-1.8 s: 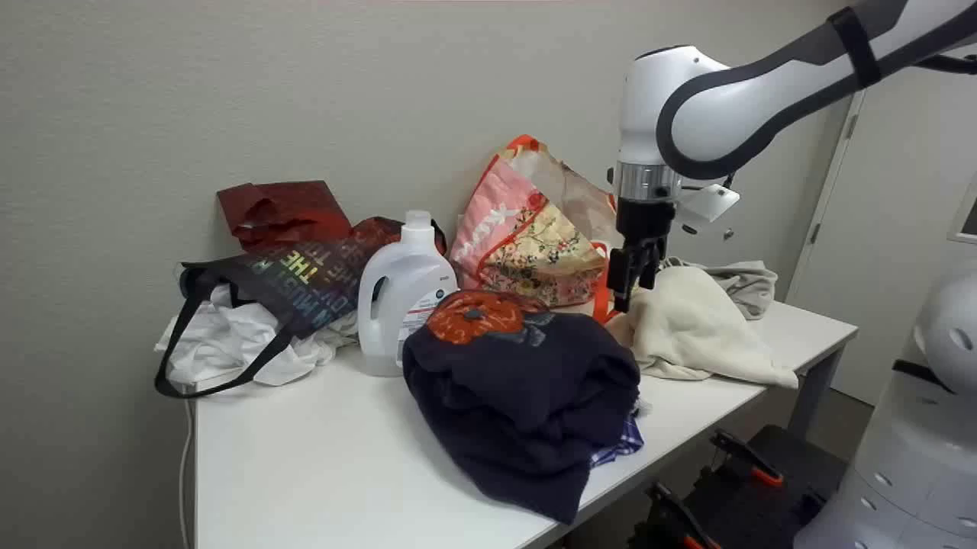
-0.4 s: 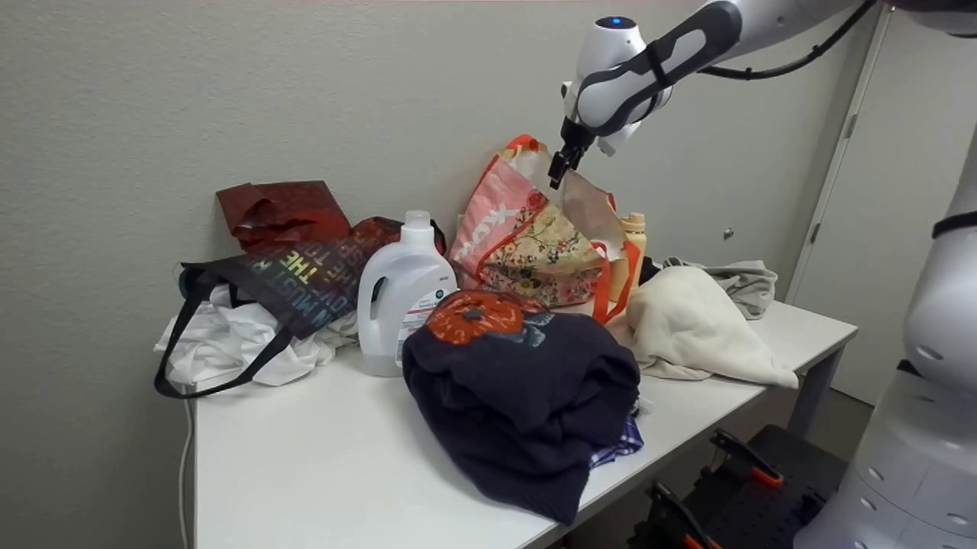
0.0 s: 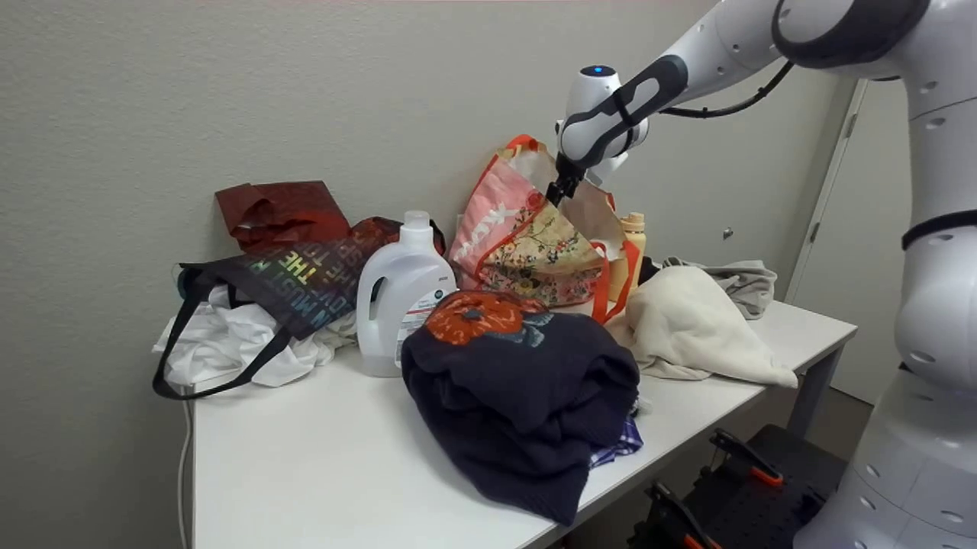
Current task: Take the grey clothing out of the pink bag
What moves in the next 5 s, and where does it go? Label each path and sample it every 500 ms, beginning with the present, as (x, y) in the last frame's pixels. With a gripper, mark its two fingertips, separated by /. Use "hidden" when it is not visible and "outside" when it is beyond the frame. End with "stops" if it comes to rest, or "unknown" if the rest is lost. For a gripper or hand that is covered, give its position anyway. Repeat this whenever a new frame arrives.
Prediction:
gripper: (569, 197)/(553, 214) (565, 235)/(548, 250) (560, 256)/(545, 272) (558, 269)/(542, 284) (554, 276)/(538, 290) (552, 286)/(536, 299) (557, 294)/(541, 306) (556, 301)/(545, 309) (552, 302)/(548, 305) (543, 277)/(539, 279) (530, 234)/(527, 236)

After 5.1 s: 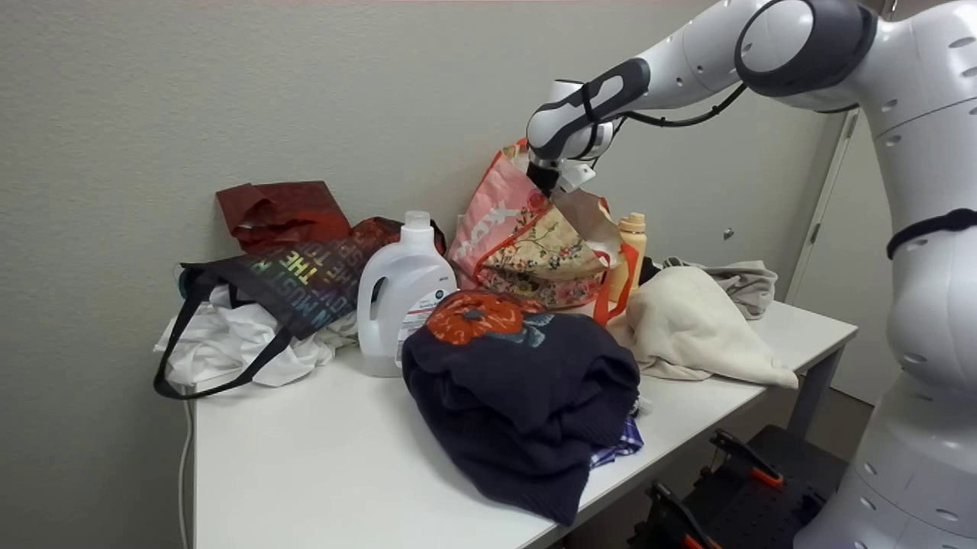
grey clothing: hidden (539, 219) (545, 172) (555, 123) (605, 95) (657, 75) (705, 64) (699, 78) (715, 107) (726, 145) (736, 171)
gripper: (529, 227)/(526, 229) (532, 183)/(528, 185) (551, 134)/(547, 136) (572, 71)/(567, 74) (627, 21)/(621, 25) outside outside outside (742, 25)/(735, 31) (753, 77)/(746, 82) (770, 103)/(763, 108)

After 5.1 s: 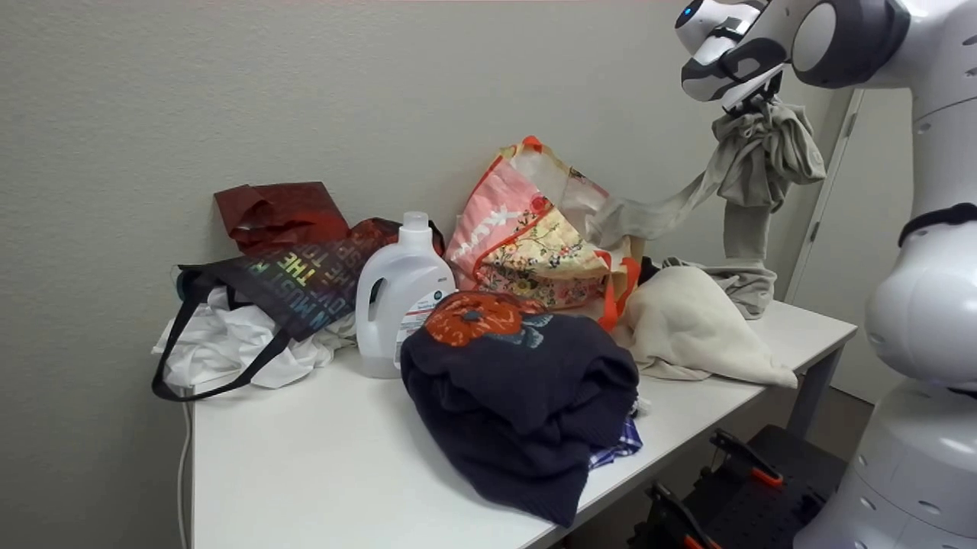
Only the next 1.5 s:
grey clothing: (737, 174) (737, 216) (736, 258) (736, 287)
gripper: (773, 107)/(766, 112) (773, 137)/(766, 142) (767, 139)/(748, 153) (768, 100)/(735, 126)

